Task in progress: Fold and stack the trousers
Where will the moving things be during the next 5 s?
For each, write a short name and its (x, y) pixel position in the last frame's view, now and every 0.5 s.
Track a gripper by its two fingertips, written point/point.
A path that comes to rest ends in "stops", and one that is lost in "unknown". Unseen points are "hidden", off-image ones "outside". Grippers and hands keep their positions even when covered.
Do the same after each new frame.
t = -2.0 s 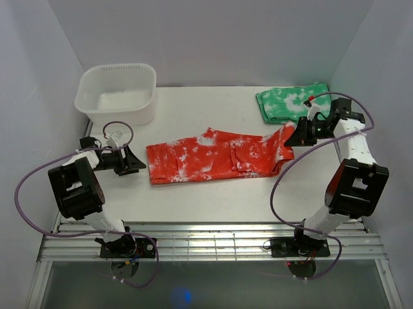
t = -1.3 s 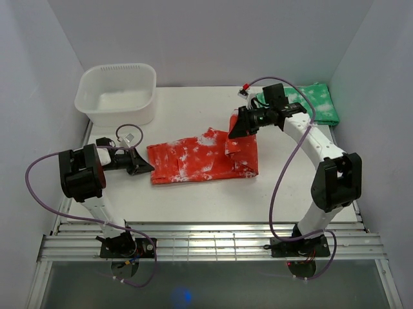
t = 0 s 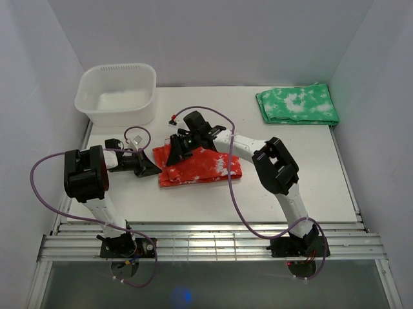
red tie-dye trousers: (199, 162) (199, 162) (198, 161) (199, 160) (199, 160) (199, 161) (199, 160) (198, 160) (194, 158) (191, 156) (190, 153)
robot's left gripper: (162, 171)/(162, 171) (162, 171)/(162, 171) (162, 171)/(162, 171) (130, 145)/(136, 144) (172, 173)/(174, 172) (161, 162)/(163, 160) (166, 150)/(168, 148) (151, 142)/(158, 139) (140, 122)/(155, 133) (175, 141)/(185, 157) (210, 169)/(213, 188)
robot's right gripper: (167, 165)/(167, 165) (163, 167)/(163, 167) (156, 169)/(160, 169) (185, 132)/(191, 128) (216, 169)/(220, 169) (216, 166)/(222, 166) (212, 148)/(218, 150) (222, 139)/(232, 138) (242, 156)/(253, 160) (224, 166)/(230, 168) (225, 155)/(225, 155)

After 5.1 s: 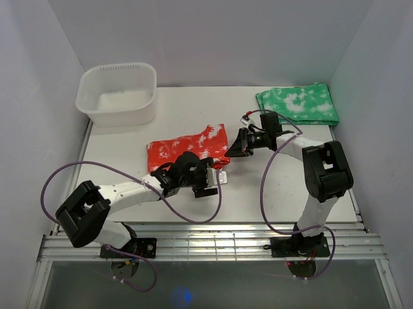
red tie-dye trousers: (190, 152) (192, 152) (195, 151) (198, 150) (200, 149) (201, 145) (202, 142) (203, 141) (203, 141) (209, 135) (231, 111)
robot's left gripper: (210, 169)/(213, 188) (207, 165)/(210, 183) (209, 160)/(215, 180) (212, 168)/(212, 169) (212, 160)/(216, 173) (214, 161)/(214, 161) (219, 155)/(219, 155) (220, 155)/(220, 155) (220, 155)/(220, 155) (218, 152)/(223, 158) (186, 134)/(199, 145)
robot's right gripper: (225, 155)/(225, 155) (229, 155)/(229, 155) (230, 155)/(230, 155) (231, 156)/(231, 156) (232, 152)/(232, 152) (233, 143)/(241, 152) (231, 147)/(237, 159) (221, 139)/(225, 151) (221, 139)/(226, 150) (220, 145)/(221, 146) (246, 110)/(247, 110)

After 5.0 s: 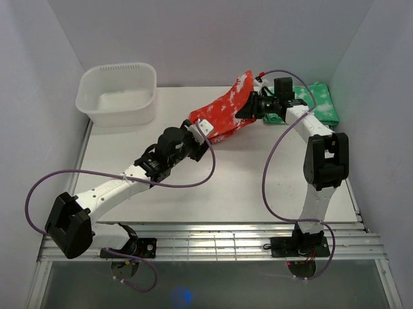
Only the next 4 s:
red tie-dye trousers: (228, 113) (266, 92) (267, 93) (269, 89) (277, 87) (285, 92) (288, 99) stops
robot's left gripper: (196, 132)/(208, 144) (181, 140)/(194, 150) (181, 140)/(193, 150) (180, 140)/(192, 150) (179, 143)/(191, 153) (179, 146)/(191, 156) (178, 152)/(189, 162) (174, 151)/(187, 161) (166, 146)/(180, 152)
robot's right gripper: (236, 116)/(238, 116) (273, 95)/(275, 94) (278, 98)/(280, 96) (278, 91)/(280, 90) (294, 90)/(296, 88) (302, 105)/(305, 104) (303, 112)/(309, 109) (316, 108)/(334, 101) (324, 96)/(342, 86)

